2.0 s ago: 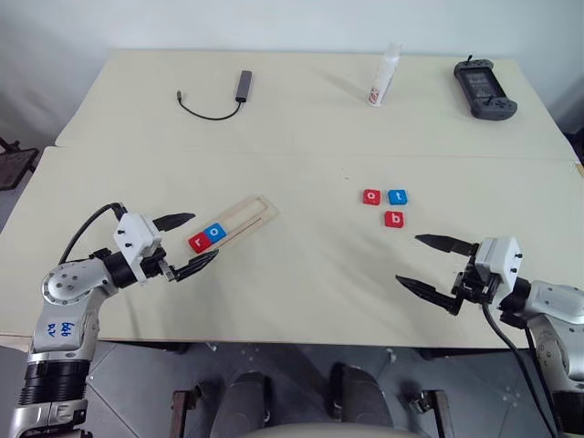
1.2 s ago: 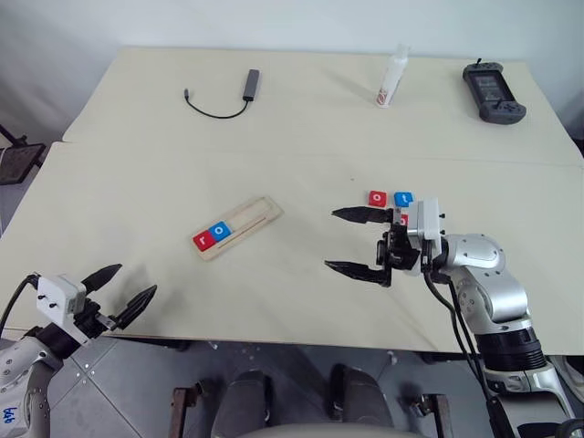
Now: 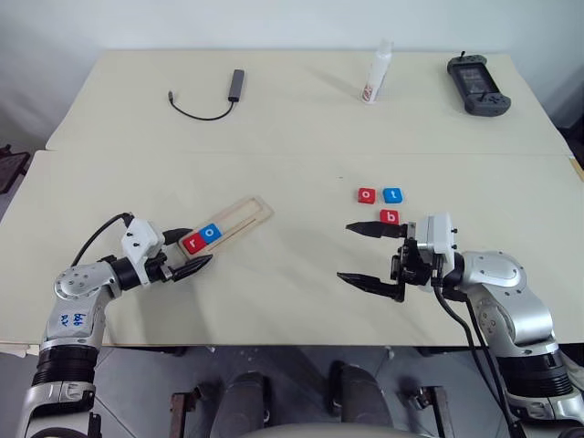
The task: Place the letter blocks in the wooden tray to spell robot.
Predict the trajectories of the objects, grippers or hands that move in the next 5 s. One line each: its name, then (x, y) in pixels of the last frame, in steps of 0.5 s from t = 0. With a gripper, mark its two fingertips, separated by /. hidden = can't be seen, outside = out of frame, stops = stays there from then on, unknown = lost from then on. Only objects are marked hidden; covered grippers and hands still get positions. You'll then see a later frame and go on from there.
wooden tray: (226, 227) (296, 238) (329, 258) stops
red letter r block: (194, 243) (259, 243) (294, 253) stops
blue letter o block: (210, 234) (278, 238) (313, 254) stops
red letter b block: (394, 219) (394, 219) (394, 219) (394, 219) (394, 219) (394, 219) (394, 219) (394, 216) (414, 227) (415, 255) (415, 255)
left gripper: (193, 230)/(214, 255) (264, 227)/(274, 262) (300, 239)/(302, 274) (260, 233)/(265, 271) (235, 231)/(244, 270) (232, 228)/(246, 267) (228, 224)/(248, 264) (236, 224)/(255, 265) (260, 229)/(274, 272) (275, 230)/(283, 274) (269, 228)/(278, 272)
right gripper: (345, 227)/(337, 274) (387, 235)/(373, 279) (425, 255)/(405, 295) (470, 262)/(438, 296) (474, 247)/(438, 274) (442, 222)/(409, 242) (409, 197)/(380, 210) (403, 214)/(384, 220) (424, 227)/(407, 233) (426, 257)/(398, 260) (429, 239)/(411, 268)

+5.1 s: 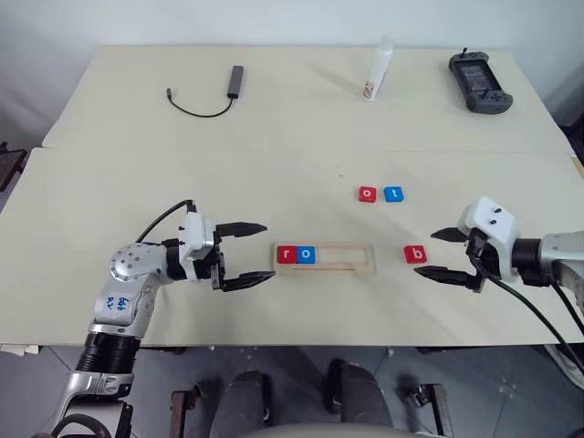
red letter b block: (415, 255) (399, 249) (380, 241) (352, 244) (335, 251) (328, 254) (326, 254) (323, 254) stops
left gripper: (268, 228)/(276, 272) (268, 232)/(276, 276) (264, 235)/(273, 280) (259, 238)/(269, 282) (256, 237)/(269, 281) (256, 236)/(269, 281) (255, 234)/(268, 278) (251, 231)/(265, 272) (247, 227)/(262, 266) (249, 226)/(264, 266) (251, 230)/(268, 270)
right gripper: (430, 235)/(413, 269) (405, 230)/(397, 259) (379, 229)/(375, 251) (356, 227)/(352, 251) (351, 225)/(345, 256) (347, 242)/(344, 258) (362, 251)/(354, 258) (423, 250)/(401, 267) (485, 249)/(447, 276) (454, 225)/(420, 249) (413, 193)/(384, 215)

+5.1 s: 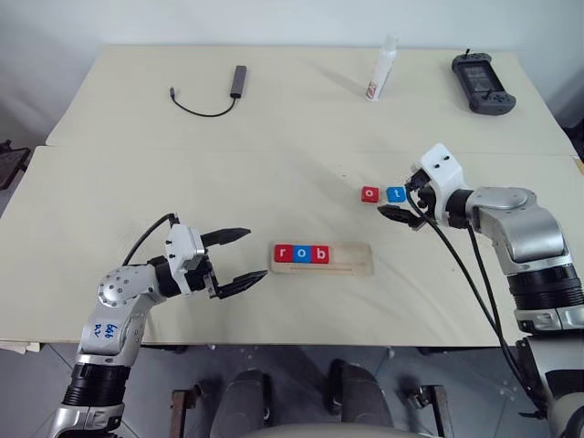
red letter o block: (370, 195) (370, 195) (370, 195) (366, 197) (378, 220) (398, 254) (399, 258) (399, 257) (381, 256) (352, 256) (341, 251)
left gripper: (252, 231)/(268, 271) (250, 229)/(268, 269) (250, 229)/(267, 268) (252, 229)/(269, 269) (262, 230)/(276, 272) (274, 233)/(283, 277) (274, 236)/(283, 282) (271, 241)/(282, 288) (267, 242)/(279, 287) (263, 241)/(277, 285) (261, 240)/(275, 284)
right gripper: (405, 187)/(377, 208) (388, 189)/(357, 206) (376, 193)/(344, 203) (376, 196)/(351, 201) (389, 220)/(370, 225) (414, 248)/(388, 257) (414, 240)/(393, 267) (401, 241)/(399, 270) (380, 244)/(382, 268) (351, 245)/(354, 270) (343, 243)/(345, 271)

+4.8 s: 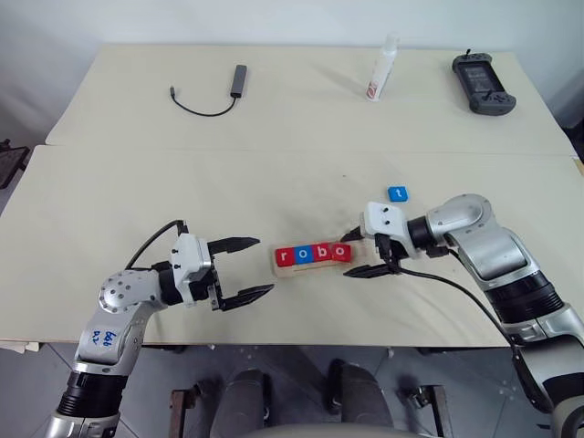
left gripper: (261, 241)/(275, 285) (261, 238)/(276, 283) (261, 237)/(276, 282) (259, 237)/(275, 282) (257, 236)/(273, 281) (254, 235)/(270, 277) (256, 233)/(271, 277) (257, 230)/(271, 274) (258, 225)/(272, 269) stops
right gripper: (339, 240)/(343, 274) (348, 246)/(348, 267) (340, 249)/(339, 257) (342, 233)/(342, 236) (340, 225)/(340, 229) (339, 230)/(339, 234) (359, 218)/(358, 228) (400, 211)/(387, 228) (420, 194)/(394, 210) (420, 185)/(390, 197) (404, 194)/(384, 201)

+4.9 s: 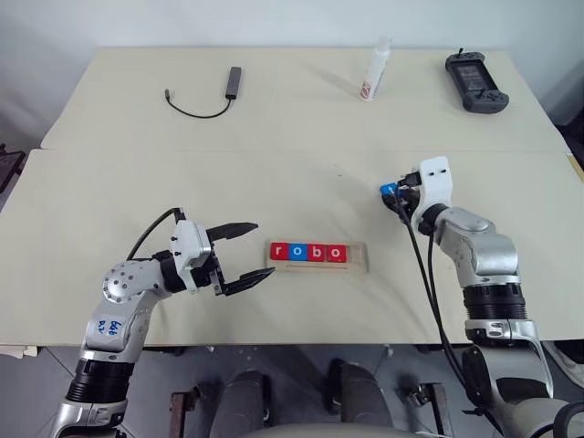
blue letter t block: (391, 191) (404, 220) (418, 249) (415, 259) (392, 255) (370, 252) (361, 253) (360, 254) (356, 257) stops
left gripper: (258, 225)/(276, 267) (264, 228)/(277, 271) (269, 231)/(279, 274) (268, 232)/(278, 275) (265, 234)/(276, 277) (261, 236)/(274, 279) (259, 235)/(273, 279) (258, 234)/(273, 278) (258, 234)/(273, 277) (247, 234)/(261, 277) (226, 234)/(242, 275)
right gripper: (401, 190)/(382, 195) (416, 211)/(392, 222) (431, 233)/(402, 249) (429, 239)/(408, 265) (400, 240)/(387, 263) (370, 241)/(366, 262) (357, 236)/(357, 271) (371, 234)/(371, 252) (367, 247)/(366, 252) (386, 243)/(381, 260) (422, 231)/(409, 270)

